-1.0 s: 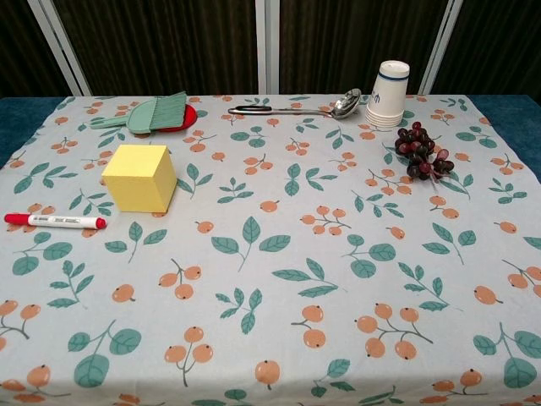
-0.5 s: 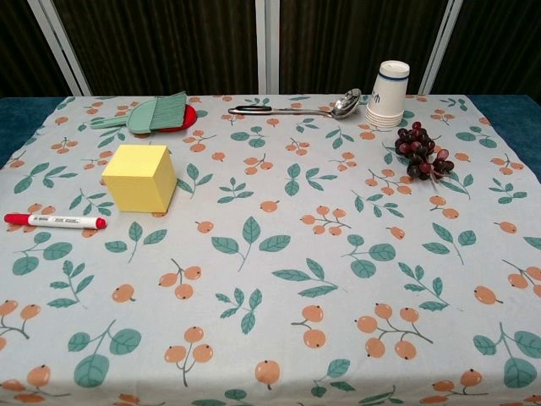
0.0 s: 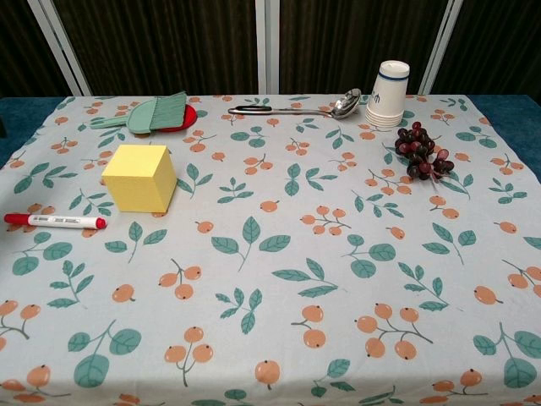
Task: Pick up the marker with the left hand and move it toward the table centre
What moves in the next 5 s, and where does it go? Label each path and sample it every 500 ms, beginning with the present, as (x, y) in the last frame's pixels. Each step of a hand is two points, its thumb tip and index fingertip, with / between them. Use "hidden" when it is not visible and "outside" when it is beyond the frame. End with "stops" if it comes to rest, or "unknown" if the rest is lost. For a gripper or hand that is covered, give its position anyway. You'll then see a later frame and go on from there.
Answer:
white marker with red cap: (55, 221) (55, 221) (55, 221) (54, 221) (53, 221) (53, 221) (55, 218) (39, 202) (27, 181) (68, 178) (117, 178)
yellow cube: (140, 178) (140, 178) (140, 178) (140, 178) (140, 178) (140, 178) (140, 178) (140, 178) (140, 178) (146, 178) (188, 176)
left robot hand: outside (36, 216)/(46, 187) (42, 229)/(47, 206) (45, 227)/(44, 210) (45, 228)/(42, 213) (46, 228)/(41, 214) (46, 226)/(37, 212) (28, 212)/(18, 198) (17, 190)/(10, 175) (60, 185)/(54, 171) (112, 185)/(106, 172)

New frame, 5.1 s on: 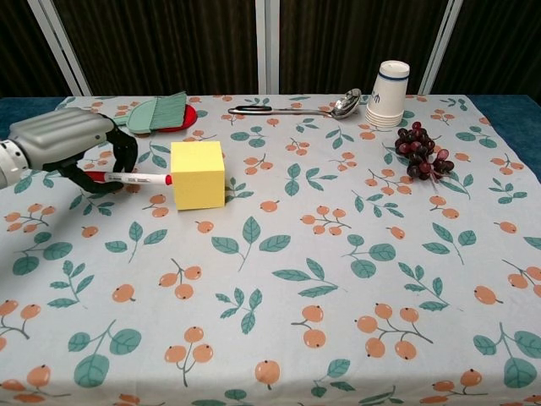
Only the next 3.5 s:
white marker with red cap: (127, 178) (153, 177) (147, 178) (194, 172) (229, 167) (215, 173) (159, 197) (148, 201)
yellow cube: (198, 175) (218, 171) (218, 171) (263, 166) (297, 162) (305, 161) stops
left robot hand: (122, 185)/(117, 172) (143, 184)/(136, 171) (138, 186)/(129, 173) (187, 179)/(179, 167) (222, 174)/(214, 161) (205, 178)/(202, 163) (140, 198)/(149, 177) outside

